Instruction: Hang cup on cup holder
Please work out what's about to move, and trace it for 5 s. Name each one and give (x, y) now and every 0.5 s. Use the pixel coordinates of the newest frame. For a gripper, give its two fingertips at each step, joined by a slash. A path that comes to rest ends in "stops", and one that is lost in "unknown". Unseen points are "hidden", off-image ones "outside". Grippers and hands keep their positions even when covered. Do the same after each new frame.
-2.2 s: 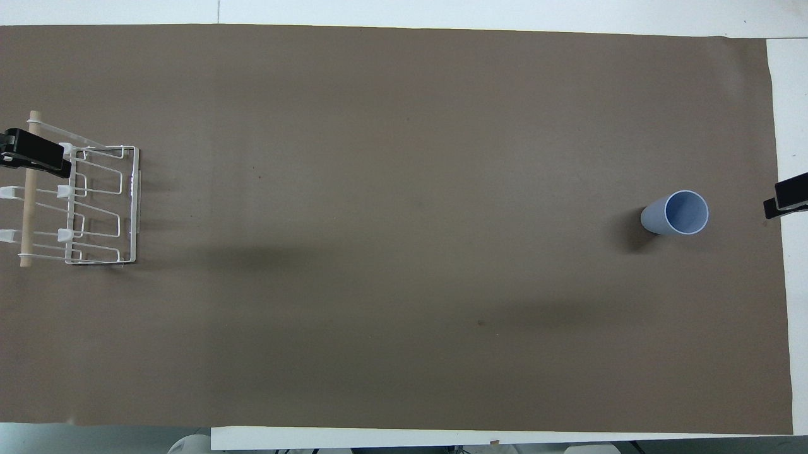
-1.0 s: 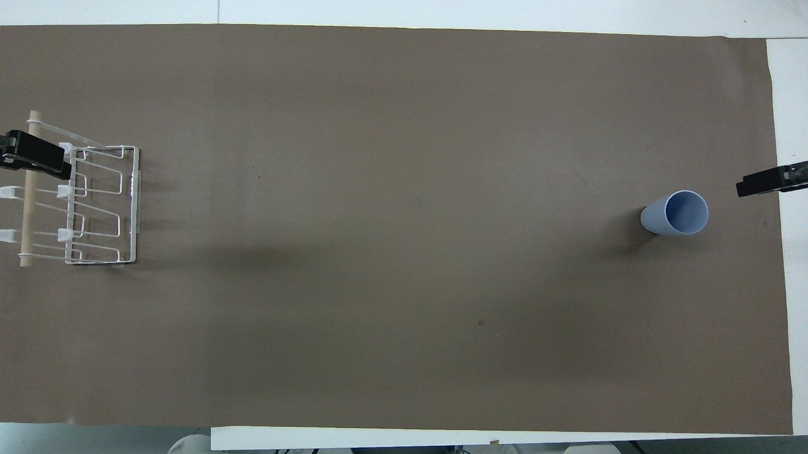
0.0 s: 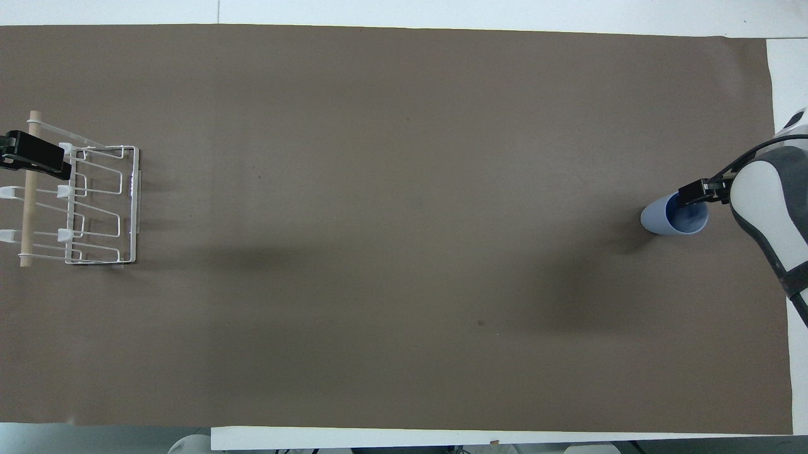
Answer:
blue plastic cup: (675, 213) (675, 213) (674, 211) (625, 191) (517, 162) (383, 163) (346, 166) (351, 171) (359, 179) (364, 184) (366, 186)
robot's left gripper: (59, 170)/outside (59, 170)/outside (62, 184)/outside (68, 190)/(0, 189) (80, 183)/(12, 197) (187, 137)/(145, 185) (247, 121)/(234, 185) (263, 122)/(252, 188) (301, 131)/(290, 201) (355, 148)/(348, 217) (358, 149)/(356, 212)
robot's right gripper: (721, 197)/(678, 200) (705, 203)/(677, 206) (687, 207)/(683, 208) (658, 192)/(657, 193) (521, 168)/(520, 167) (393, 174)/(392, 173) (361, 181)/(360, 179) (366, 186)/(365, 185) (377, 194)/(376, 193) (378, 196)/(377, 195) (380, 199)/(379, 198)

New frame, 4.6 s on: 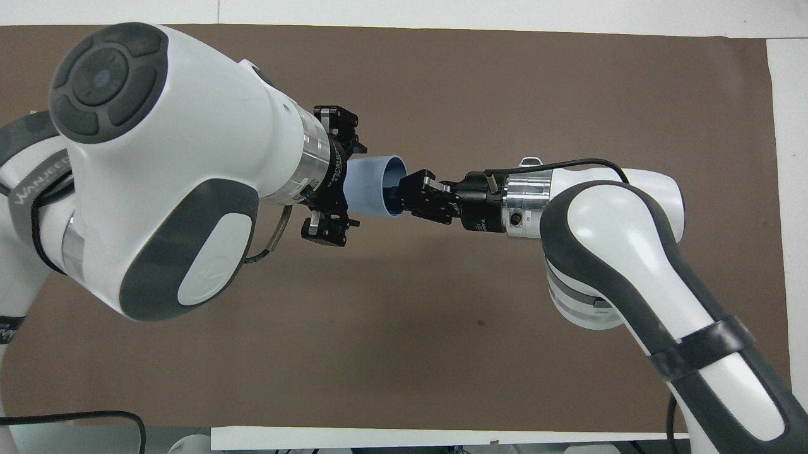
blue plastic cup: (365, 185) (366, 187) (369, 184) (366, 180) (281, 160) (183, 136) (79, 118) (29, 124) (33, 133) (59, 140) (84, 152)
robot's left gripper: (357, 149)/(351, 217) (358, 150)/(357, 211) (361, 159)/(360, 207) (362, 153)/(358, 201) (277, 126)/(273, 173) (175, 119)/(160, 158) (55, 92)/(45, 135) (16, 107)/(7, 151) (18, 115)/(11, 158) (24, 113)/(17, 156) (36, 103)/(26, 156)
robot's right gripper: (379, 198)/(378, 197) (381, 199)/(380, 198) (384, 196)/(382, 195) (389, 200)/(379, 190) (479, 181)/(450, 163) (616, 181)/(579, 171) (772, 197)/(705, 194) (807, 198)/(736, 193) outside/(743, 196) outside/(759, 201) outside/(755, 201)

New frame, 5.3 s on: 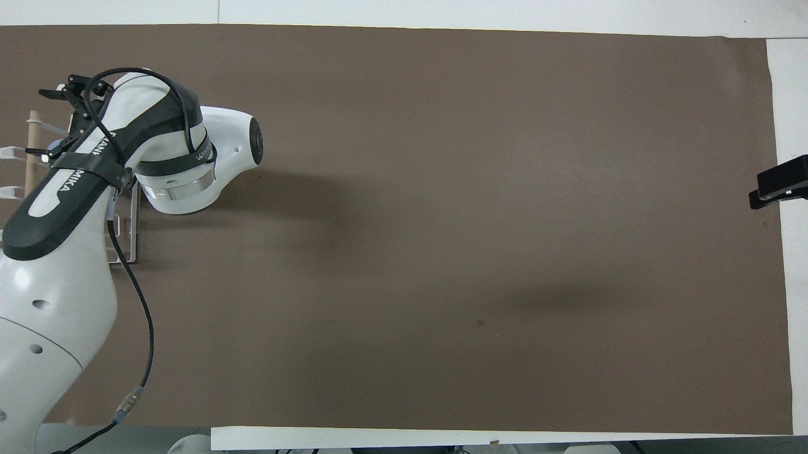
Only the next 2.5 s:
robot's left gripper: (36, 94)/(26, 149) (4, 58)/outside outside (55, 141)/outside (107, 164)/(40, 167) (105, 183)/(38, 184)

